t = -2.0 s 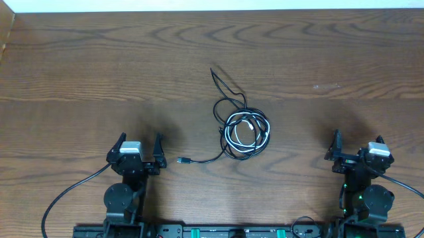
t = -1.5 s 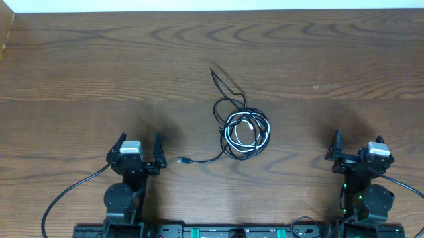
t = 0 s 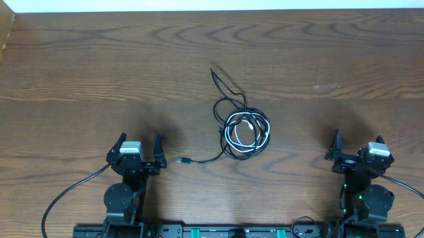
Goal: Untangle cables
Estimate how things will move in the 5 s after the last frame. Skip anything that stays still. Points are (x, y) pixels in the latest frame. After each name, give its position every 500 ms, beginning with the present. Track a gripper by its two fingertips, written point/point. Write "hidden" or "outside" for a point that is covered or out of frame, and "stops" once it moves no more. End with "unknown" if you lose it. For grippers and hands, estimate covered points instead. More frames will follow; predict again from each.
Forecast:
robot's left gripper: (126, 134)/(157, 134) (126, 134)/(157, 134) (126, 134)/(157, 134) (126, 134)/(157, 134) (126, 134)/(157, 134) (126, 134)/(156, 133) (125, 135)/(156, 133) (123, 129)/(155, 126) (135, 121)/(166, 122) (155, 113)/(184, 121) (182, 111)/(209, 123)

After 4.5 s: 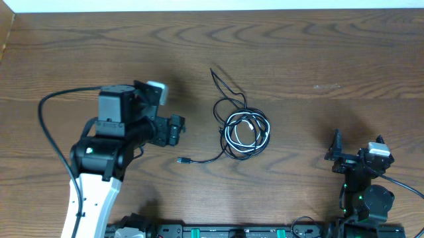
robot's left gripper: (155, 113)/(184, 121) (182, 111)/(209, 123) (187, 111)/(214, 124) (188, 110)/(214, 121) (200, 106)/(226, 116) (210, 94)/(237, 101) (205, 89)/(232, 85) (204, 92)/(231, 85) (208, 89)/(234, 82) (211, 88)/(237, 81) (215, 84)/(238, 76)

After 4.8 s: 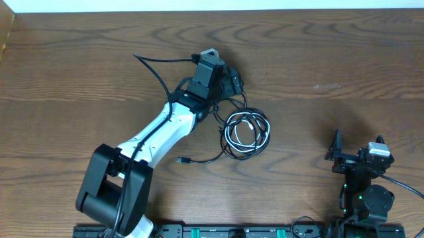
black cable: (237, 126) (237, 126) (237, 126) (237, 125) (233, 121) (217, 97) (208, 97) (209, 97) (211, 97) stops
white cable: (247, 130) (247, 130) (247, 130) (247, 130) (242, 123) (225, 95) (212, 100) (213, 100) (215, 102) stops
robot's left gripper: (214, 83)/(239, 76) (220, 84)/(241, 77) (229, 81)/(234, 79) (231, 79)/(232, 79) (236, 61)/(237, 60) (227, 31)/(228, 31) (219, 26)/(220, 26) (220, 27)/(221, 27) (220, 28)/(221, 28) (218, 28)/(219, 27) (224, 30)/(225, 30)
robot's right gripper: (337, 130)/(376, 136) (337, 130)/(376, 136) (337, 130)/(376, 136) (337, 130)/(376, 136) (337, 130)/(376, 136) (337, 130)/(376, 136) (337, 130)/(376, 136) (327, 128)/(364, 129) (319, 122)/(355, 118) (293, 114)/(312, 96) (281, 111)/(287, 104)

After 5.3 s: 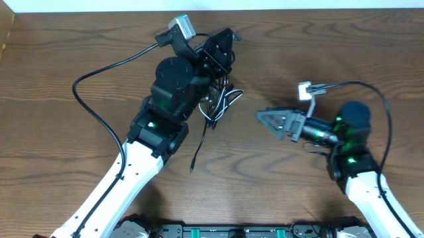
black cable: (214, 99) (222, 106) (232, 113) (237, 115) (238, 115) (239, 116) (235, 116) (229, 117) (219, 120) stops
white cable: (219, 104) (228, 109) (237, 116) (239, 119) (239, 119) (239, 119) (236, 118) (231, 119) (227, 121) (221, 124) (221, 125)
robot's left gripper: (229, 32)/(230, 32) (247, 40)/(247, 40) (265, 49)/(266, 48) (267, 50)/(268, 49) (268, 50)/(268, 49) (271, 52)/(272, 51) (268, 50)/(269, 50) (237, 49)/(238, 48) (196, 53)/(197, 52) (179, 60)/(180, 59) (171, 60)/(173, 59)
robot's right gripper: (256, 114)/(264, 112) (236, 115)/(247, 115) (226, 119)/(238, 118) (223, 117)/(236, 117) (224, 112)/(236, 112) (227, 109)/(232, 110) (229, 110)/(229, 110) (222, 115)/(222, 115) (220, 120)/(220, 120) (237, 107)/(237, 107) (251, 102)/(251, 102)

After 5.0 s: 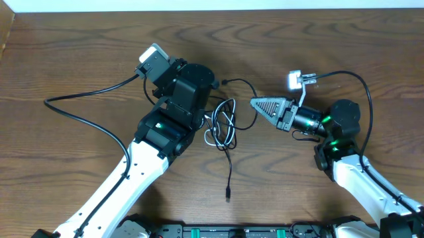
black cable: (217, 120) (203, 120) (202, 119) (200, 120) (198, 119) (199, 118) (202, 117) (207, 116) (214, 112) (216, 111) (212, 110)
white cable: (221, 125) (205, 124) (202, 125) (198, 124) (198, 121) (199, 120) (202, 118) (205, 118) hidden hidden (205, 116)
robot's left gripper: (171, 60)/(173, 59) (173, 52)/(174, 51) (172, 42)/(173, 40) (175, 48)/(176, 47) (182, 49)/(183, 48) (188, 49)/(189, 48) (196, 50)/(197, 49) (211, 53)/(212, 52) (232, 61)/(233, 60) (237, 63)/(238, 63) (214, 68)/(220, 65)
robot's right gripper: (251, 102)/(251, 102) (250, 106)/(254, 99) (248, 109)/(254, 103) (248, 108)/(258, 108) (229, 118)/(242, 116) (214, 122)/(230, 121) (213, 116)/(227, 118) (209, 122)/(221, 123) (214, 122)/(223, 123) (219, 124)/(219, 124) (219, 124)/(219, 124)

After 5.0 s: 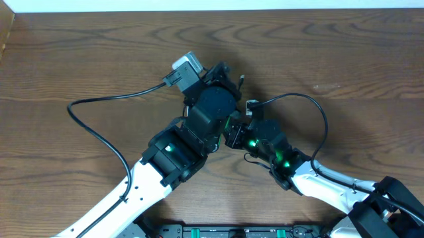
black cable: (212, 110) (211, 100) (212, 99) (216, 96) (229, 96) (251, 98) (271, 102) (287, 105) (282, 110) (280, 117) (280, 124)
white cable: (205, 116) hidden hidden (210, 110) (218, 110) (235, 111) (255, 111) (272, 111) stops
robot's left gripper: (214, 68)/(220, 65) (202, 76)/(219, 64) (192, 87)/(220, 72) (172, 105)/(202, 92) stops
robot's right gripper: (219, 124)/(219, 124) (223, 119)/(223, 119) (231, 114)/(231, 114) (248, 96)/(248, 96) (273, 77)/(273, 77) (306, 68)/(306, 68) (352, 51)/(352, 51) (413, 45)/(413, 45) (395, 92)/(394, 93) (374, 102)/(386, 132) (312, 103)/(331, 118)

